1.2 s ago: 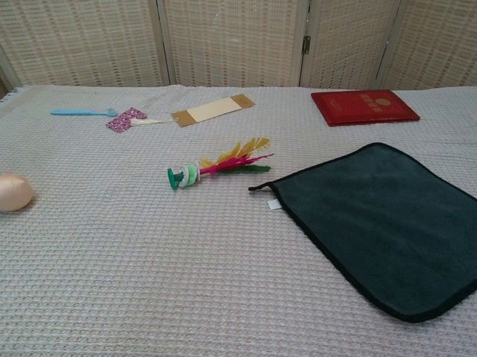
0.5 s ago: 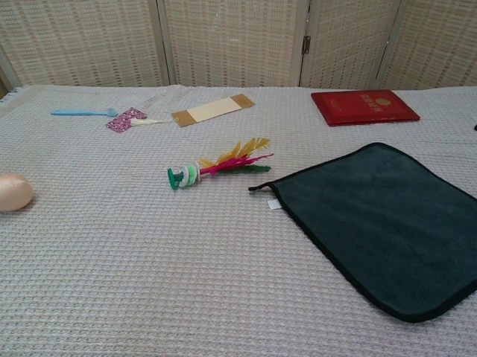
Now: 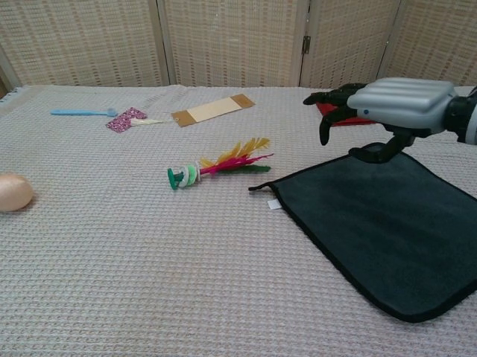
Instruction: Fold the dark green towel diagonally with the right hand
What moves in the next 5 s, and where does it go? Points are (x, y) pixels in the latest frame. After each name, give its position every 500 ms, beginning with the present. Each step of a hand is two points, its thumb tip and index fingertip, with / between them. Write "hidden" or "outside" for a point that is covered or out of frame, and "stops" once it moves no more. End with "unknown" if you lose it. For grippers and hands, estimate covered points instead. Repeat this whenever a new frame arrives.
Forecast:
dark green and yellow towel: (389, 225) (389, 225) (389, 225) (389, 225) (390, 224) (391, 223) (395, 225) (404, 229) (417, 234) (425, 233) (430, 231)
five-fingered robot hand: (350, 152)/(323, 144) (297, 169)/(277, 164) (279, 186)/(259, 181) (274, 188)/(259, 187) (275, 181)/(269, 184) (285, 172)/(284, 176) (312, 167)/(312, 172) (386, 186)/(385, 190) (457, 209)/(453, 210) outside outside

